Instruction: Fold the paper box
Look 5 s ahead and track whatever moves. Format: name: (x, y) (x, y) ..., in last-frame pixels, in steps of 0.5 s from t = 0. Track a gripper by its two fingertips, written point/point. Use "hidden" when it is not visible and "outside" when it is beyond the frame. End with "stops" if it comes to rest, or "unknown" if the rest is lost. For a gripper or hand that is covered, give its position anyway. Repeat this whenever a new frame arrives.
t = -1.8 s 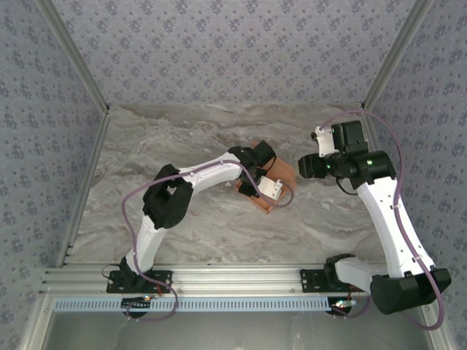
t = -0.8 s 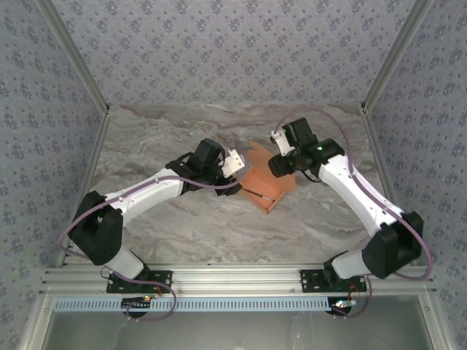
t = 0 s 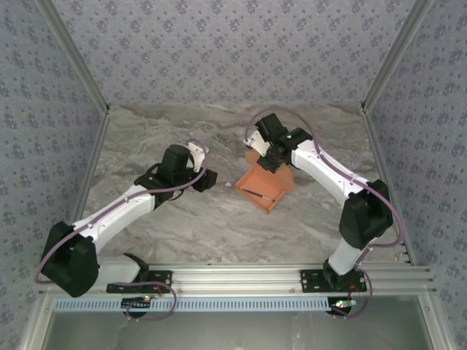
orange paper box: (266, 181) (249, 179) (239, 179) (239, 179) (239, 179) (239, 179) (239, 176) (239, 173) (239, 171) (239, 172) (239, 176)
thin dark pen: (258, 195) (247, 190) (238, 195) (238, 195) (238, 195) (238, 195) (239, 193) (240, 189) (240, 187) (243, 187) (244, 190)
robot's left gripper: (204, 169)/(215, 174) (179, 172)/(192, 173) (184, 175)/(199, 177) (198, 168)/(211, 174) (205, 161)/(214, 168) (213, 159)/(217, 163) (217, 161)/(217, 161) (220, 161)/(220, 161) (218, 161)/(218, 161) (218, 163)/(218, 163) (221, 168)/(221, 168)
robot's right gripper: (268, 161)/(270, 159) (249, 159)/(249, 157) (234, 165)/(237, 155) (265, 157)/(277, 147) (265, 177)/(276, 169) (263, 172)/(268, 168) (263, 170)/(264, 169) (264, 164)/(264, 164) (261, 162)/(262, 162) (261, 161)/(262, 161) (263, 165)/(264, 166)

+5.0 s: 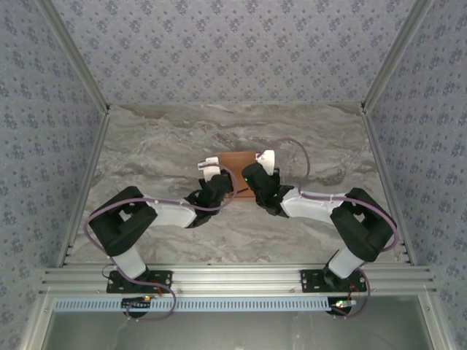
orange paper box: (239, 176) (241, 180) (242, 185) (243, 190) stops
robot's left gripper: (221, 168)/(221, 168) (223, 172)/(223, 172) (222, 177)/(222, 177) (222, 181)/(222, 181) (222, 182)/(222, 182) (222, 182)/(222, 182) (222, 182)/(222, 182) (222, 182)/(222, 182) (222, 182)/(222, 182) (222, 185)/(225, 185) (211, 189)/(221, 190)
robot's right gripper: (263, 166)/(264, 166) (264, 170)/(265, 170) (263, 176)/(265, 176) (263, 184)/(266, 184) (264, 185)/(270, 186) (259, 185)/(272, 186) (272, 177)/(286, 177) (264, 157)/(278, 157) (258, 171)/(271, 171) (258, 180)/(270, 179) (257, 182)/(269, 182)

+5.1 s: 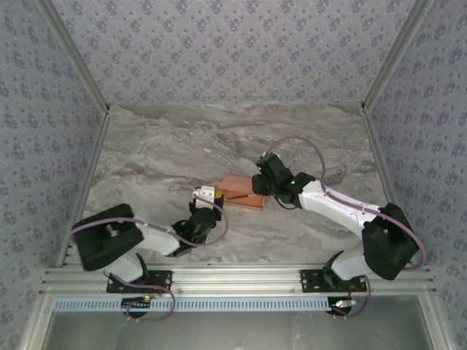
orange paper box: (242, 192) (242, 192) (242, 193) (243, 194) (243, 195) (244, 195) (244, 195) (244, 195) (240, 198) stops
robot's left gripper: (207, 190)/(218, 192) (181, 184)/(196, 185) (203, 175)/(219, 177) (211, 188)/(226, 190) (213, 194)/(227, 196) (207, 188)/(222, 190) (208, 196)/(222, 197) (220, 191)/(233, 191) (217, 203)/(230, 202) (206, 180)/(221, 180) (225, 179)/(237, 179)
robot's right gripper: (257, 182)/(269, 182) (257, 183)/(269, 182) (258, 189)/(270, 187) (259, 193)/(271, 191) (257, 193)/(269, 191) (253, 188)/(267, 182) (268, 207)/(284, 203) (263, 206)/(278, 203) (247, 186)/(261, 184) (250, 200)/(264, 195) (249, 223)/(264, 217)

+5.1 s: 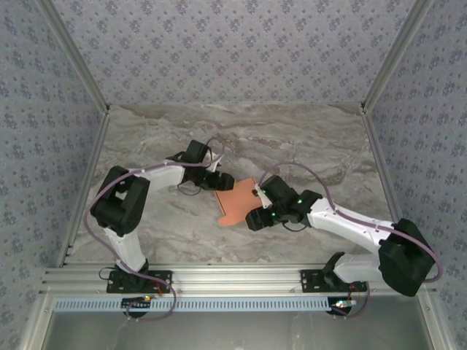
orange paper box: (240, 202) (244, 205) (244, 205) (243, 203) (244, 201) (246, 197) (247, 194) (247, 192) (247, 191) stops
robot's left gripper: (223, 187)/(234, 187) (218, 199)/(229, 198) (224, 195)/(233, 195) (226, 195)/(231, 194) (227, 194)/(230, 194) (230, 196)/(235, 194) (233, 196)/(239, 194) (231, 193)/(239, 191) (212, 185)/(227, 190) (228, 198)/(245, 212) (236, 196)/(248, 207)
robot's right gripper: (250, 222)/(264, 216) (257, 222)/(271, 223) (254, 213)/(264, 216) (256, 211)/(259, 212) (257, 203)/(257, 203) (257, 196)/(257, 196) (256, 192)/(256, 192) (250, 188)/(251, 188) stops

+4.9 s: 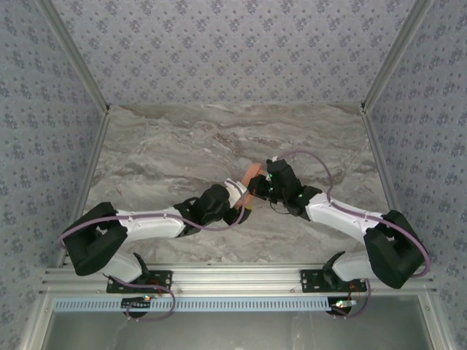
orange paper box: (248, 189) (250, 188) (245, 185) (242, 184) (240, 192) (240, 199) stops
robot's left gripper: (236, 196)/(248, 208) (239, 196)/(247, 204) (230, 191)/(237, 198) (224, 186)/(228, 193) (222, 186)/(223, 195) (222, 193)/(222, 203) stops
robot's right gripper: (249, 185)/(250, 185) (252, 184)/(253, 185) (257, 176)/(268, 175) (264, 174)/(276, 167) (273, 179)/(284, 170) (263, 193)/(271, 183) (261, 200)/(267, 190) (262, 193)/(265, 188) (263, 186)/(264, 184) stops

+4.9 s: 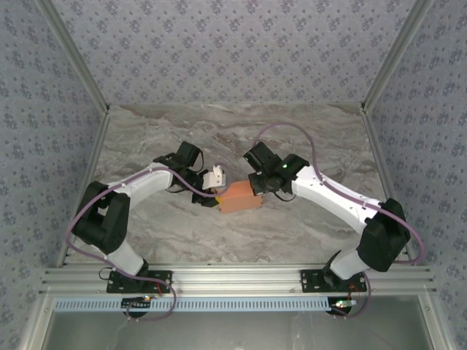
robot's left gripper: (221, 192)/(221, 202) (222, 192)/(221, 202) (222, 191)/(222, 201) (220, 188)/(221, 201) (210, 178)/(216, 189) (208, 190)/(216, 198) (214, 189)/(217, 192) (214, 190)/(216, 192) (214, 194)/(214, 194) (216, 191)/(216, 191) (218, 190)/(218, 190)

